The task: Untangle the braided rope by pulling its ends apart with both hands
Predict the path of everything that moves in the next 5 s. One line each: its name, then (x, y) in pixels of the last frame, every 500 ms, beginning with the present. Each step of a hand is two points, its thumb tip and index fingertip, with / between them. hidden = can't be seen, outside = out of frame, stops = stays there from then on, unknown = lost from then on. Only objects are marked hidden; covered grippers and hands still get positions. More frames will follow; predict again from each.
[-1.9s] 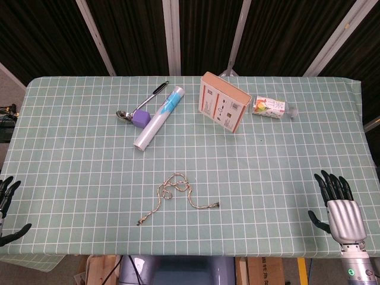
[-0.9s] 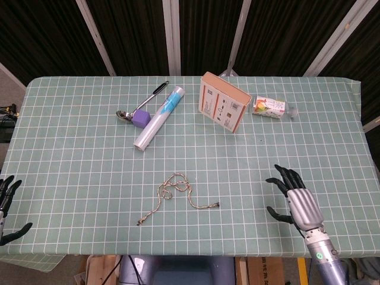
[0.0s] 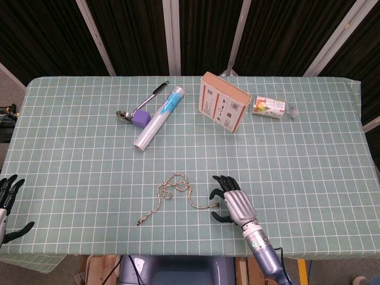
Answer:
braided rope: (176, 192) (176, 192) (176, 192) (177, 193) (177, 192) (178, 192) (180, 192) (182, 191) stops
left robot hand: (34, 222)/(24, 179) (35, 222)/(25, 179) (35, 221)/(25, 178) (34, 221)/(25, 178) (37, 221)/(28, 178) (68, 209)/(74, 177) (109, 207)/(123, 190) (133, 212)/(147, 207) (144, 216)/(156, 210) (148, 217)/(159, 212) (150, 217)/(159, 213)
right robot hand: (212, 212)/(210, 199) (205, 211)/(204, 202) (202, 210)/(202, 204) (203, 210)/(203, 206) (205, 209)/(206, 206) (208, 206)/(209, 203) (214, 202)/(214, 200) (218, 199)/(218, 197) (222, 198)/(223, 195) stops

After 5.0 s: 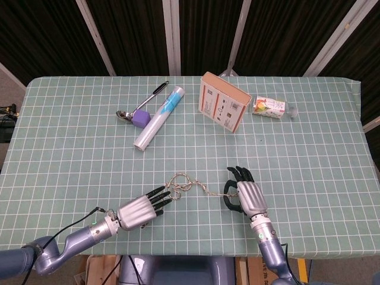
braided rope: (185, 191) (185, 191) (186, 191) (187, 191) (189, 188) (188, 183) (190, 180) (193, 179) (196, 183) (199, 186) (194, 188)
left robot hand: (150, 217)/(159, 213) (152, 217)/(159, 214) (154, 216)/(158, 214) (153, 215)/(156, 213) (144, 204)/(148, 202) (118, 189)/(121, 187) (93, 185)/(97, 182) (83, 186)/(87, 183) (82, 188)/(87, 185) (90, 189)/(94, 186) (85, 187)/(99, 176)
right robot hand: (224, 196)/(225, 194) (224, 196)/(225, 194) (225, 196)/(226, 193) (227, 195)/(227, 193) (235, 192)/(236, 189) (257, 183)/(258, 181) (279, 178)/(280, 176) (294, 177)/(294, 175) (300, 181)/(300, 178) (300, 186)/(301, 183) (302, 190)/(308, 170)

